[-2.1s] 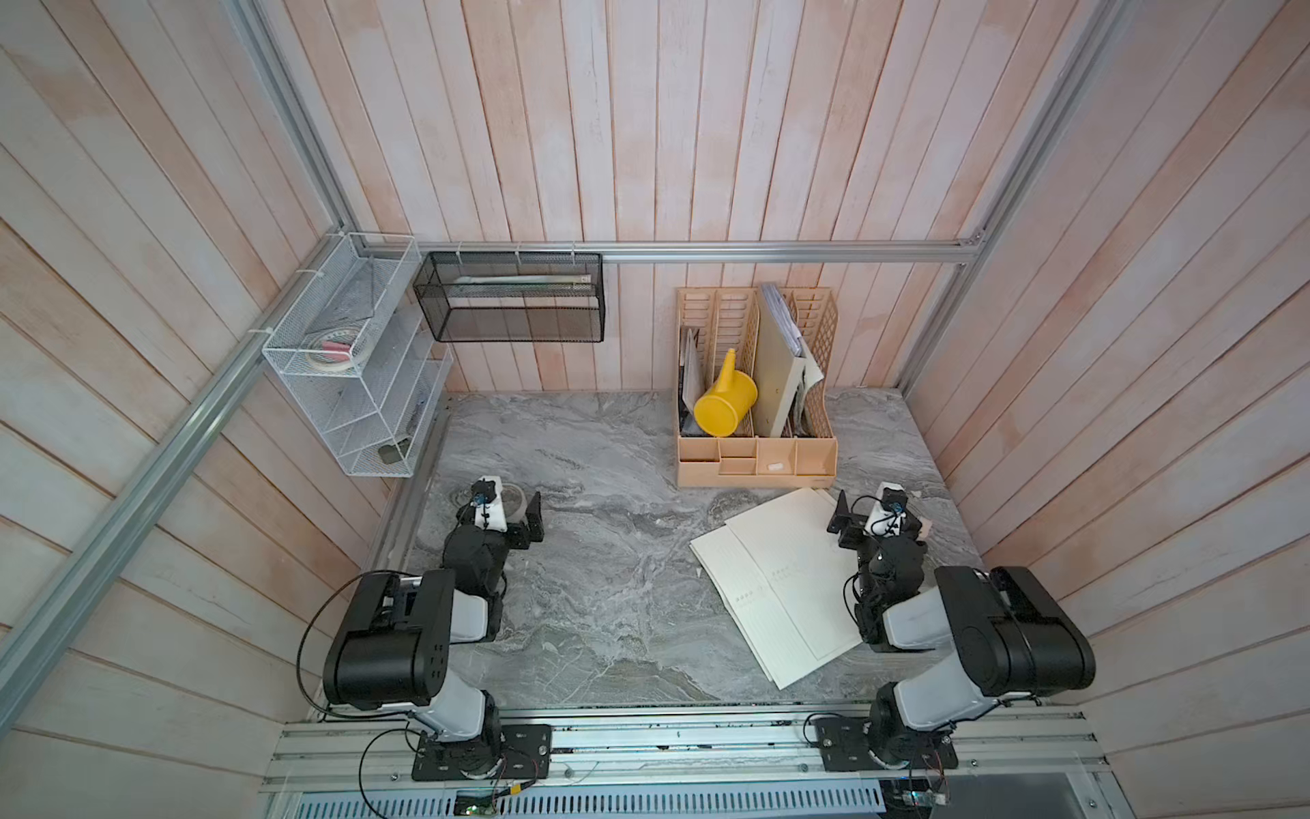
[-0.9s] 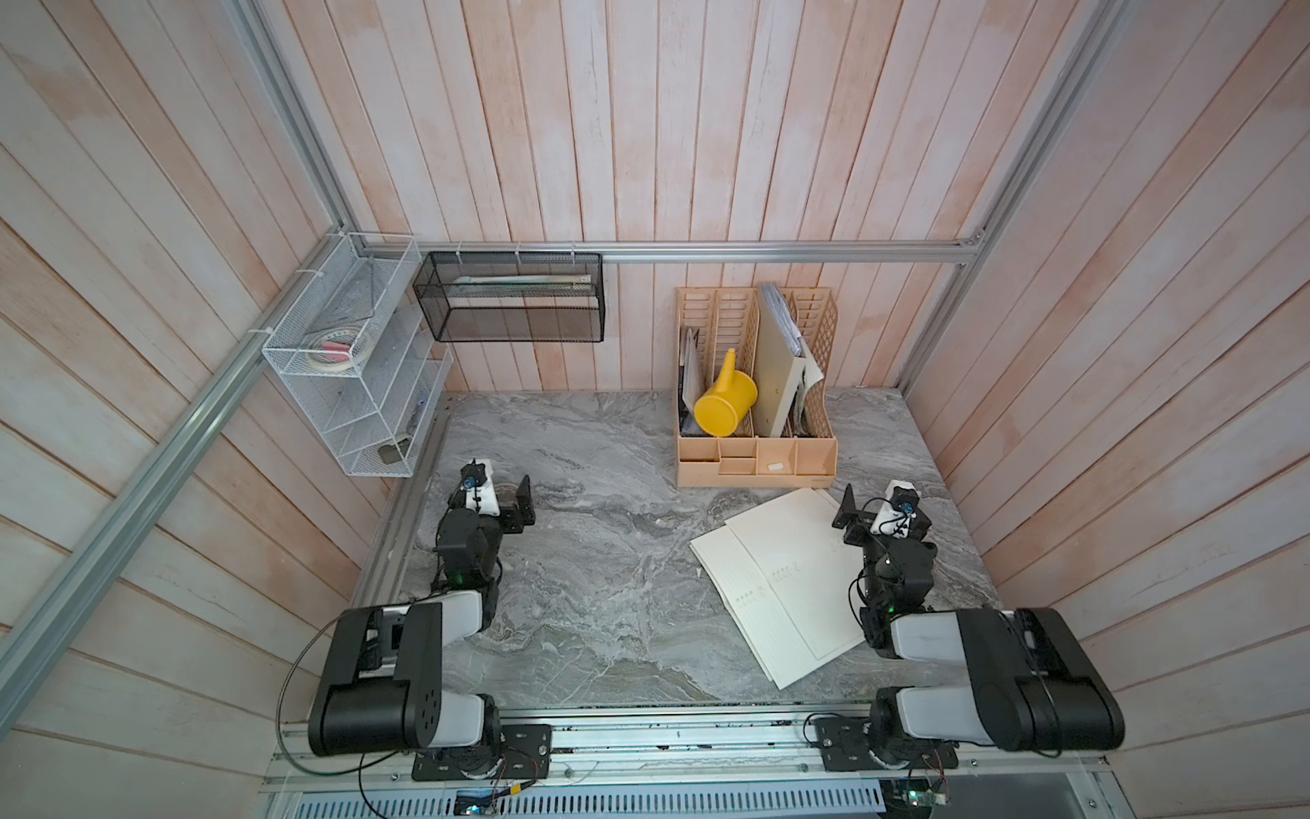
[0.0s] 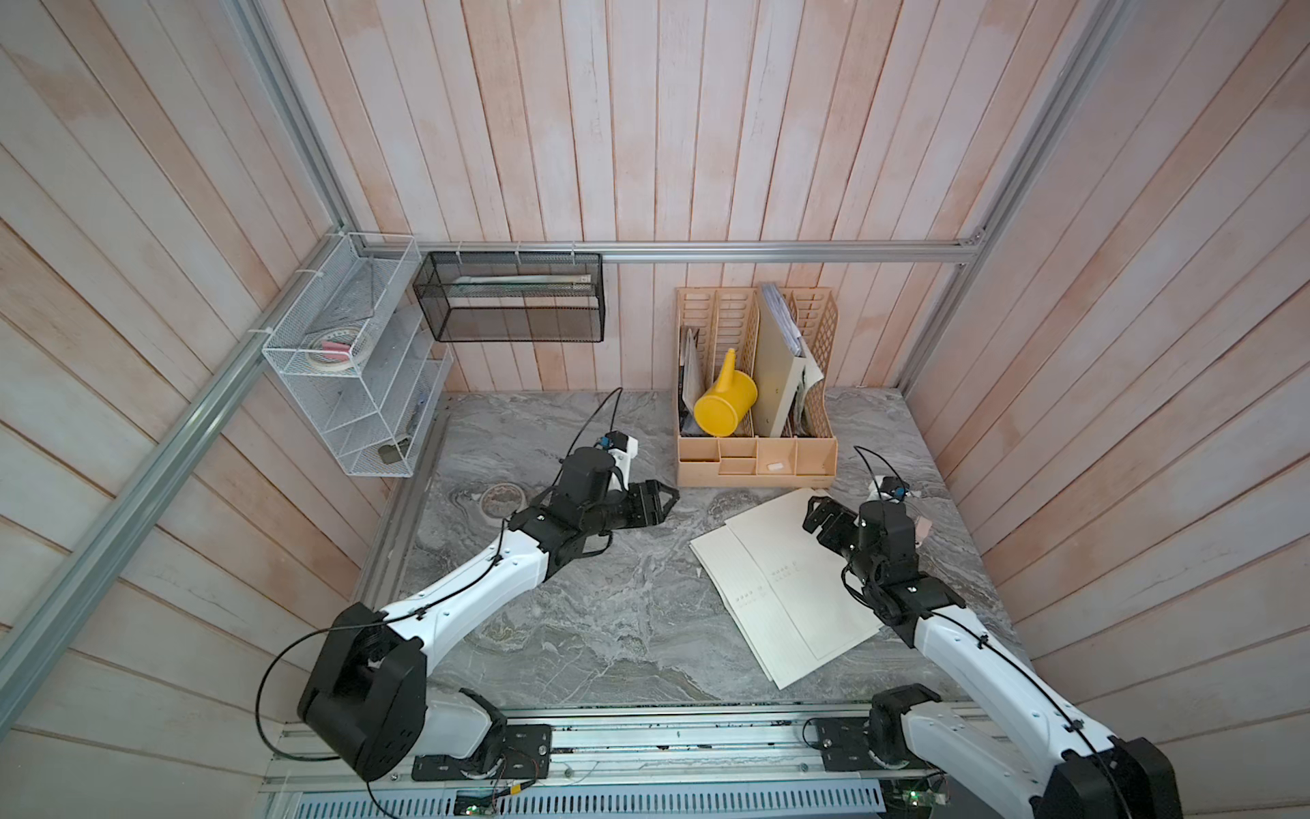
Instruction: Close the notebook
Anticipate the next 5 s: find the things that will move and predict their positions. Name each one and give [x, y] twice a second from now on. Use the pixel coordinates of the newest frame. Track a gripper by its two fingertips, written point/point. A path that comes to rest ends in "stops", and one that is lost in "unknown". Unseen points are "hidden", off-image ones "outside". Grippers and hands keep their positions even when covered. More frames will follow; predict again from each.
purple-covered notebook: [796, 571] [796, 571] [796, 571] [796, 571] [796, 571] [796, 571] [796, 571] [794, 572] [789, 573] [731, 562] [662, 548]
robot's left gripper: [651, 498]/[677, 495] [700, 534]/[720, 525] [729, 531]/[746, 521] [740, 550]/[756, 540] [744, 550]/[758, 537] [746, 550]/[758, 537] [750, 547]/[759, 536] [750, 548]/[751, 548] [749, 540]/[749, 540] [683, 549]/[684, 548] [607, 553]/[608, 553]
robot's right gripper: [813, 499]/[854, 524] [810, 526]/[847, 556] [807, 538]/[845, 568] [805, 549]/[843, 579] [803, 557]/[841, 587] [804, 559]/[842, 589] [801, 563]/[838, 593] [800, 563]/[837, 593] [806, 544]/[844, 573] [768, 546]/[807, 569] [723, 525]/[760, 544]

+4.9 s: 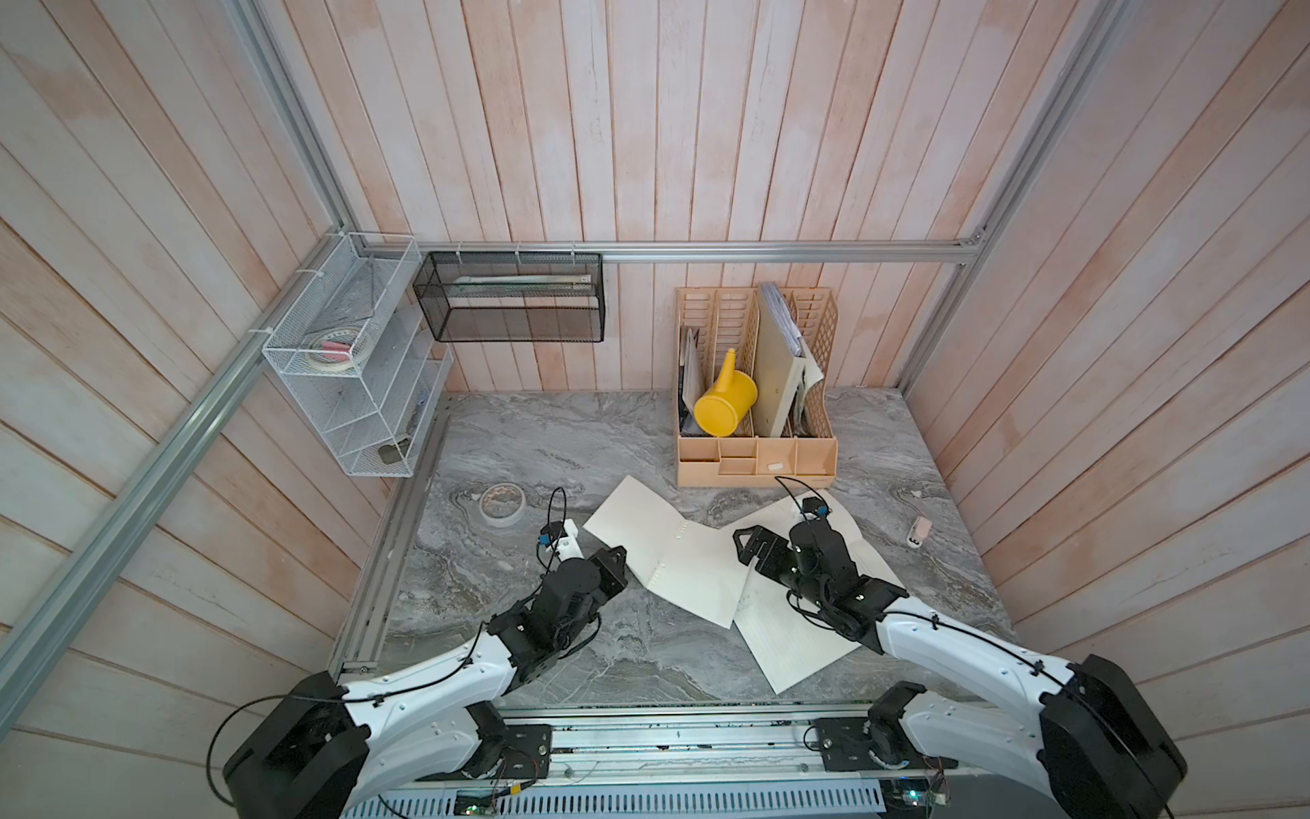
purple-covered notebook: [673, 547] [618, 553] [602, 559] [602, 557] [622, 561] [632, 565] [636, 565] [635, 567] [637, 567] [647, 557] [657, 559]
robot's left gripper: [622, 551]/[623, 550] [567, 571]/[568, 570] [552, 583]/[552, 582] [559, 581]/[565, 577] [577, 577]/[590, 569] [589, 580]/[607, 572] [596, 563]/[614, 557] [570, 548]/[588, 533] [601, 572]/[615, 557] [612, 575]/[627, 561] [618, 575]/[634, 561]
robot's right gripper: [735, 533]/[772, 553] [663, 511]/[696, 525] [632, 542]/[663, 552] [626, 541]/[655, 551] [624, 541]/[653, 550] [625, 541]/[653, 550] [626, 542]/[654, 551] [627, 543]/[657, 552] [633, 544]/[666, 552] [638, 523]/[673, 529] [644, 518]/[680, 524]

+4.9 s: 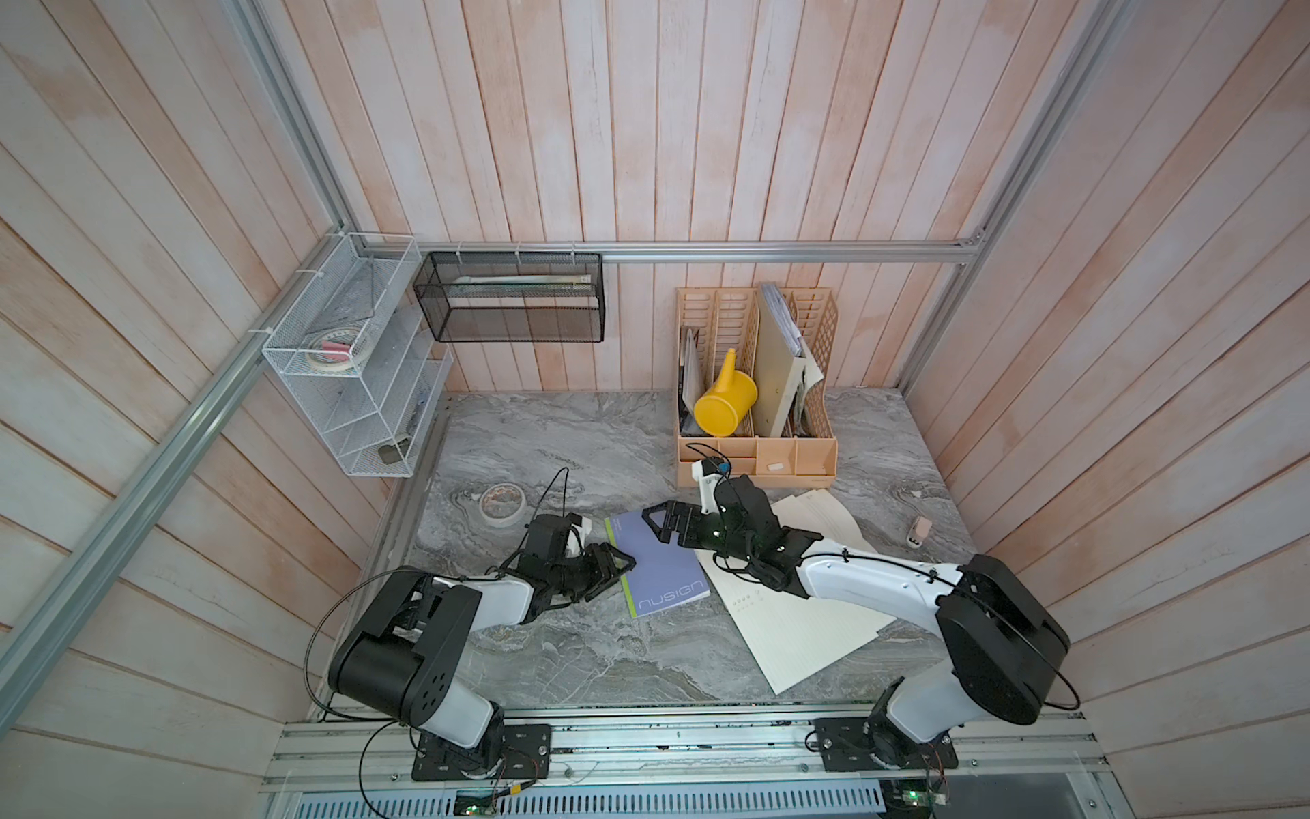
robot's left gripper: [619, 576]/[635, 562] [610, 573]/[628, 559] [608, 572]/[626, 557] [609, 569]/[627, 555] [608, 569]/[623, 555] [616, 562]/[629, 549] [621, 573]/[628, 561] [629, 562]/[633, 557] stops
robot's right gripper: [643, 514]/[679, 519] [652, 533]/[688, 539] [649, 537]/[685, 543] [646, 532]/[680, 537] [641, 540]/[674, 546] [637, 537]/[668, 544] [631, 535]/[658, 543] [631, 534]/[657, 541] [627, 535]/[653, 543] stops

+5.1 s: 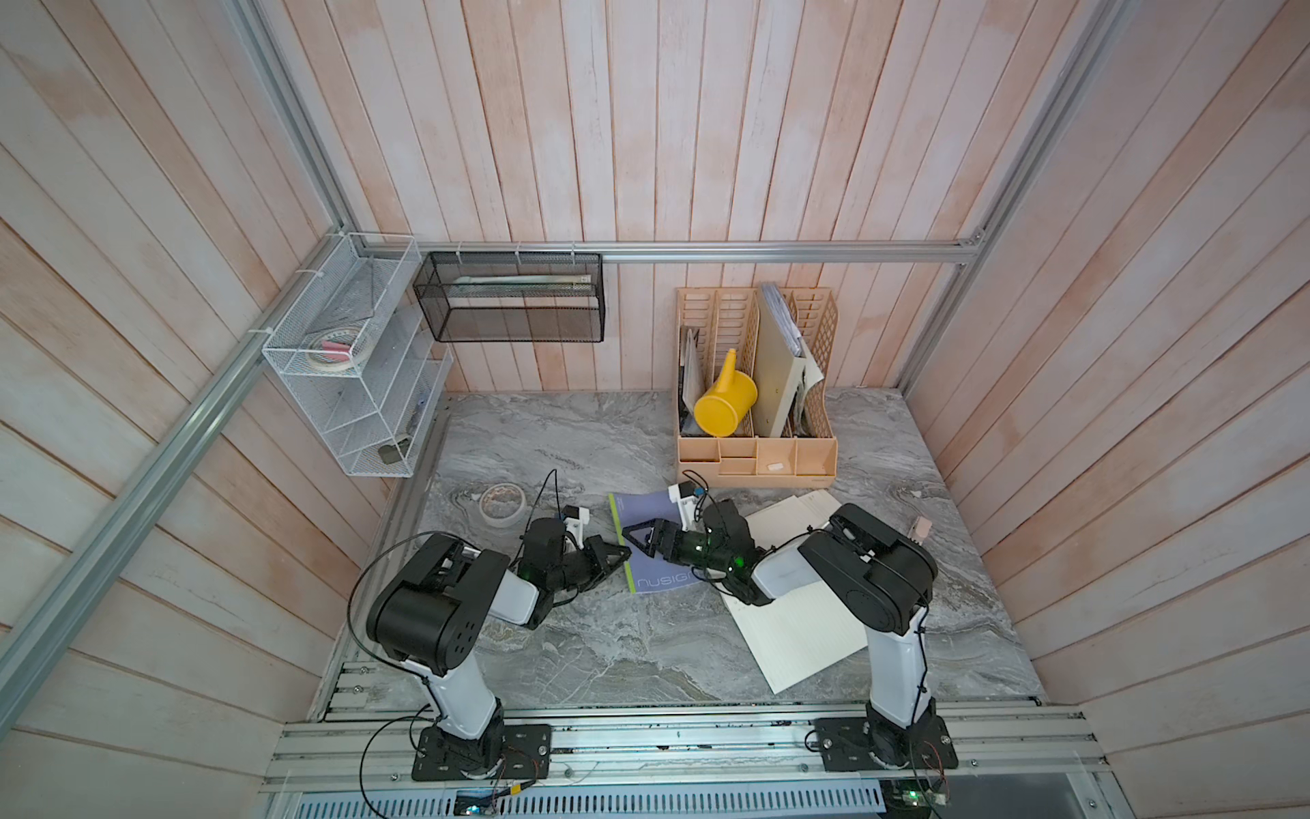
purple-covered notebook: [655, 541] [645, 532] [639, 516] [625, 498] [610, 485] stops
robot's left gripper: [629, 553]/[629, 552] [614, 545]/[615, 544] [604, 529]/[605, 528] [592, 508]/[593, 508] [578, 494]/[580, 493] [576, 492]/[577, 492] [565, 498]/[578, 497] [553, 494]/[577, 490] [632, 540]/[651, 533] [673, 579]/[691, 570] [678, 575]/[695, 565]
robot's right gripper: [623, 535]/[645, 543] [632, 545]/[663, 551] [672, 516]/[705, 523] [690, 511]/[723, 521] [697, 510]/[730, 520] [700, 514]/[734, 524] [702, 517]/[736, 527] [705, 515]/[739, 525] [752, 534]/[786, 554] [790, 552]/[825, 582] [793, 574]/[830, 607]

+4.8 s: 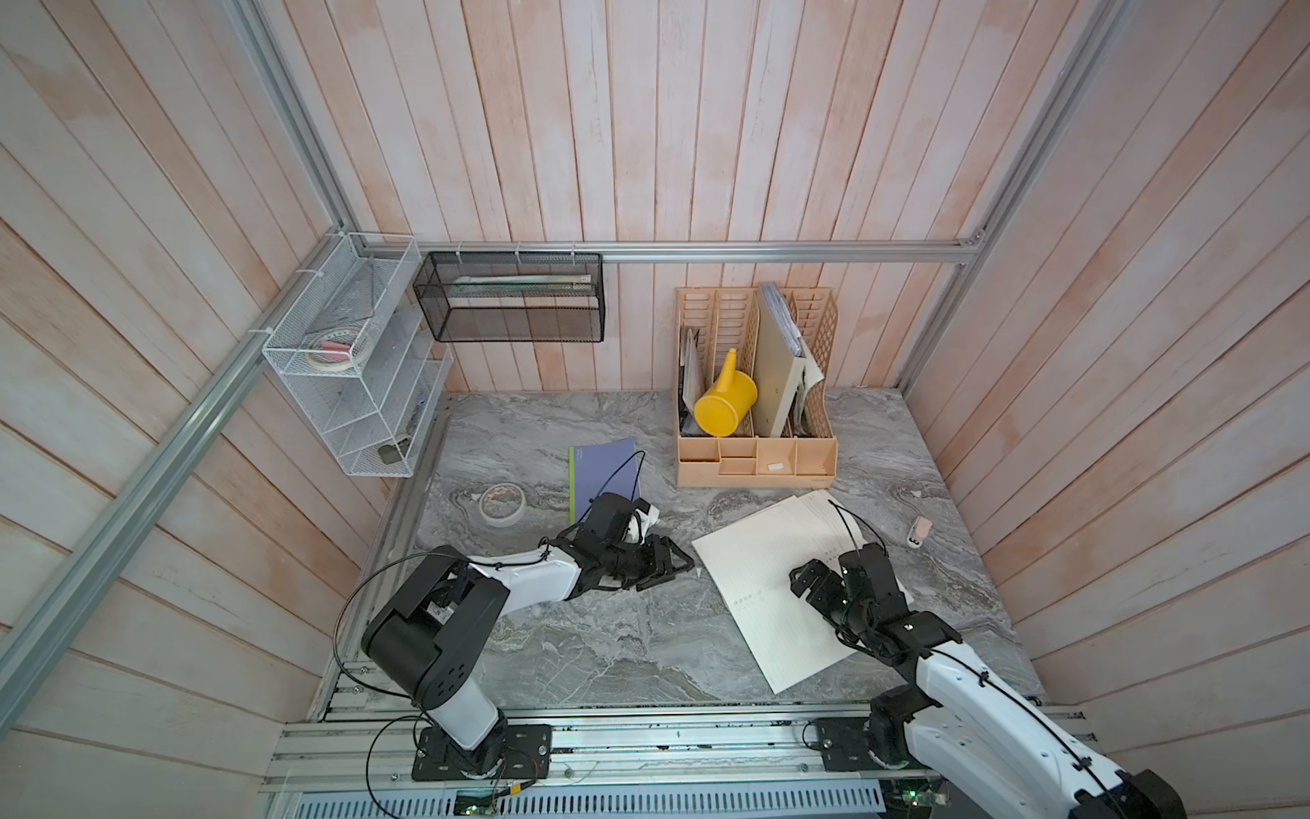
yellow-covered notebook: [784, 590] [784, 590] [763, 588] [762, 588] [760, 588] [753, 589] [732, 585] [696, 581] [655, 588] [630, 593] [618, 592]
robot's left gripper: [676, 574]/[694, 565] [687, 572]/[702, 560] [687, 575]/[702, 563] [690, 575]/[701, 563] [692, 568]/[696, 563] [688, 570]/[688, 570] [673, 553]/[673, 553] [630, 561]/[630, 561] [591, 580]/[591, 580] [561, 594]/[562, 594] [557, 593]/[557, 592]
robot's right gripper: [793, 573]/[830, 606] [792, 572]/[827, 604] [780, 566]/[813, 595] [777, 566]/[811, 595] [777, 566]/[811, 595] [774, 566]/[808, 594] [761, 560]/[796, 585] [719, 576]/[752, 595] [687, 566]/[721, 583] [667, 563]/[700, 578] [659, 583]/[694, 596]

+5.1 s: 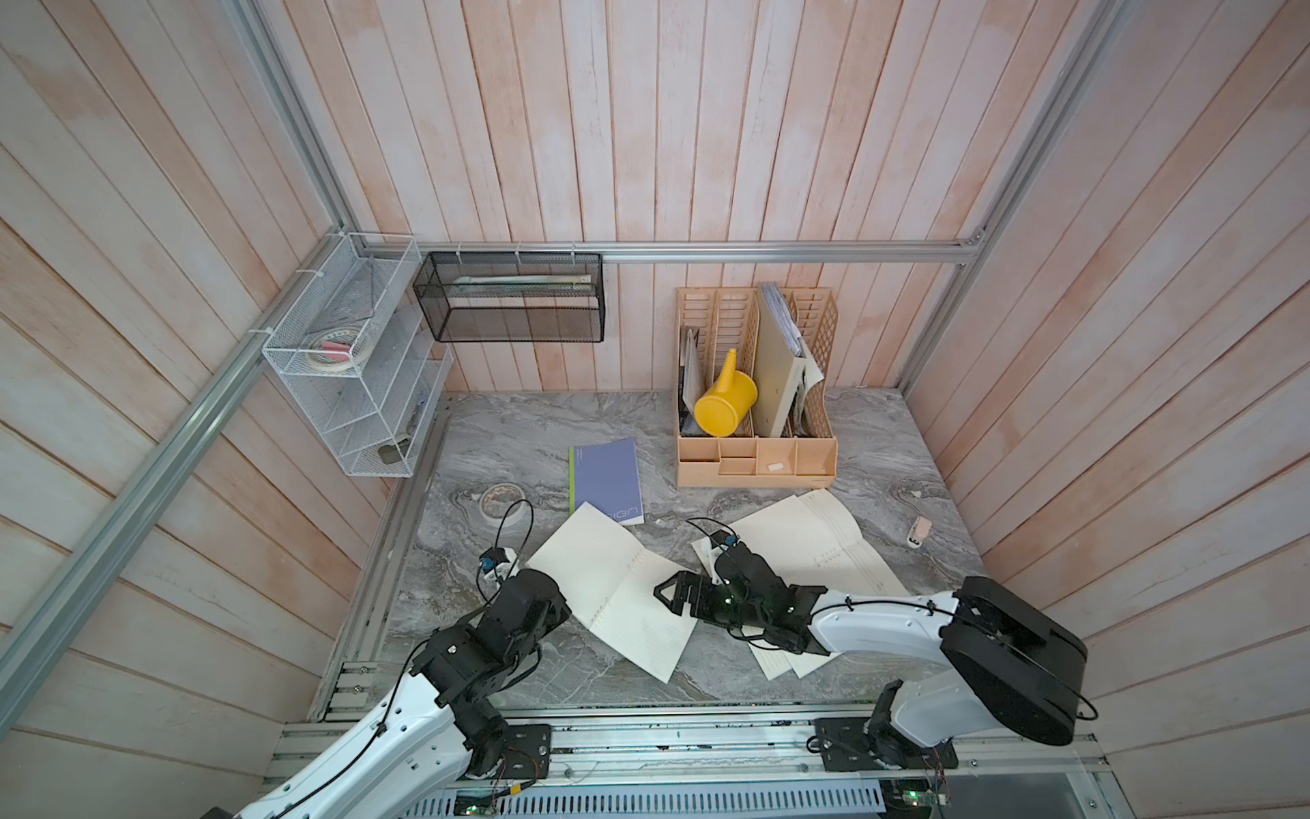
robot's left gripper: [555, 592]/[555, 592] [554, 589]/[554, 589] [576, 594]/[588, 588] [602, 596]/[616, 594] [592, 553]/[609, 547] [609, 572]/[623, 564] [608, 587]/[622, 579] [609, 586]/[623, 579] [598, 595]/[612, 586] [595, 571]/[612, 563] [603, 555]/[622, 548]
robot's right gripper: [655, 591]/[691, 603] [647, 583]/[680, 593] [644, 570]/[672, 577] [642, 571]/[670, 577] [642, 570]/[670, 577] [644, 572]/[674, 578] [653, 576]/[687, 581] [651, 549]/[684, 553] [630, 578]/[663, 586] [629, 585]/[662, 593] [633, 590]/[666, 598]

